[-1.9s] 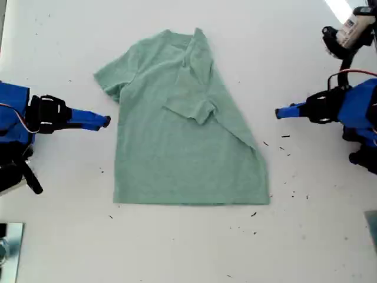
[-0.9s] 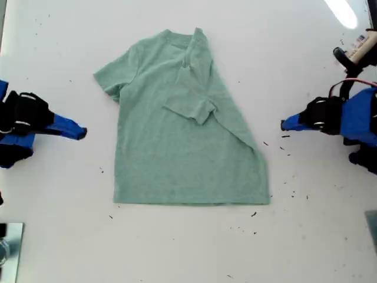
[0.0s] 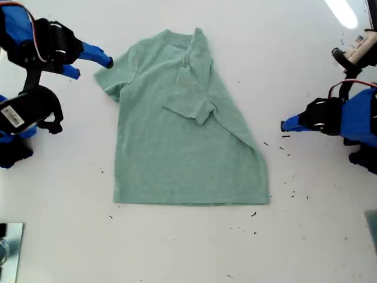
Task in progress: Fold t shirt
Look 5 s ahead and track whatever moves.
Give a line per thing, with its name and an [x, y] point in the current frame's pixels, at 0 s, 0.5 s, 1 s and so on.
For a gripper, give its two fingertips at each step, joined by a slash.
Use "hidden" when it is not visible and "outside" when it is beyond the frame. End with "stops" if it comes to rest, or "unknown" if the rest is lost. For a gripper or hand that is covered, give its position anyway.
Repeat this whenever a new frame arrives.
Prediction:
green t-shirt: [180, 129] [180, 129] [179, 129] [178, 128] [179, 127] [185, 131] [188, 133] stops
robot's left gripper: [87, 76]/[108, 70] [85, 81]/[106, 76] [99, 90]/[114, 87] [111, 78]/[114, 78] [120, 50]/[121, 50] [162, 72]/[163, 72] [199, 95]/[208, 97] [151, 87]/[155, 88] [100, 130]/[100, 130] stops
robot's right gripper: [287, 128]/[286, 128] [287, 130]/[286, 129] [287, 130]/[286, 130] [287, 130]/[286, 130] [287, 131]/[286, 130] [287, 131]/[286, 130] [287, 131]/[286, 130] [287, 131]/[286, 130] [287, 131]/[286, 131] [280, 126]/[279, 126] [269, 136]/[251, 143]

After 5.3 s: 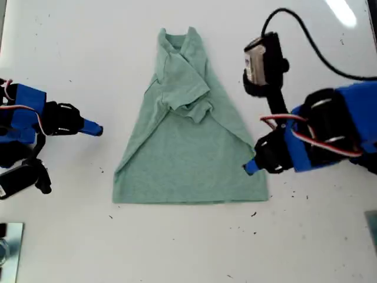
robot's left gripper: [101, 132]/[101, 132] [101, 134]/[101, 134] [101, 135]/[101, 135] [102, 135]/[102, 135] [102, 135]/[102, 135] [102, 135]/[102, 135] [102, 135]/[102, 135] [100, 133]/[100, 133] [104, 151]/[104, 151] [112, 178]/[137, 184] [133, 186]/[154, 192]
robot's right gripper: [270, 155]/[253, 163] [270, 170]/[253, 175] [271, 171]/[271, 171] [274, 158]/[273, 158] [232, 168]/[232, 169] [188, 180]/[179, 187] [251, 136]/[244, 140] [294, 128]/[293, 128] [292, 125]/[291, 125] stops

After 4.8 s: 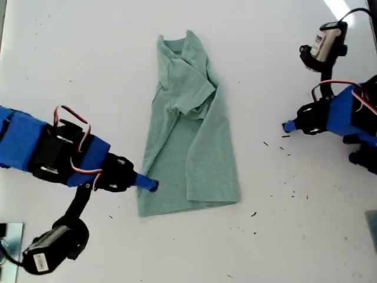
green t-shirt: [187, 133] [183, 133] [168, 131] [179, 126] [184, 124] [183, 124] [183, 124] [183, 124] [183, 124] [183, 124] [183, 134]
robot's left gripper: [125, 183]/[148, 189] [133, 187]/[138, 188] [118, 166]/[118, 166] [167, 175]/[168, 175] [202, 175]/[218, 184] [140, 147]/[156, 150] [102, 143]/[104, 143] [139, 162]/[160, 167] [154, 171]/[176, 178] [167, 188]/[178, 193] [175, 195]/[176, 196]
robot's right gripper: [292, 125]/[291, 126] [292, 126]/[291, 126] [290, 125]/[289, 126] [291, 125]/[289, 125] [291, 125]/[289, 125] [291, 125]/[289, 125] [292, 126]/[290, 127] [240, 143]/[224, 152] [209, 179]/[190, 189] [204, 191]/[189, 200] [199, 198]/[198, 199]

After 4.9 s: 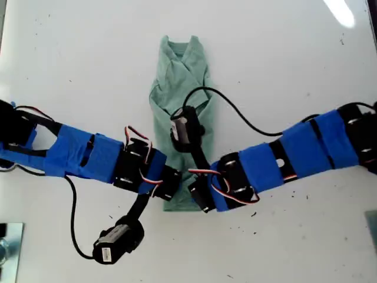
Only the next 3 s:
green t-shirt: [182, 125] [184, 155] [184, 146] [184, 117] [182, 104] [180, 90] [178, 78]
robot's left gripper: [174, 192]/[174, 192] [175, 225]/[175, 225] [183, 198]/[183, 199] [180, 108]/[186, 108] [148, 60]/[171, 54] [102, 56]/[120, 45] [103, 118]/[109, 114]
robot's right gripper: [199, 195]/[198, 196] [202, 227]/[201, 228] [189, 182]/[188, 183] [195, 91]/[191, 93] [241, 18]/[226, 16] [313, 36]/[301, 34] [296, 106]/[286, 104]

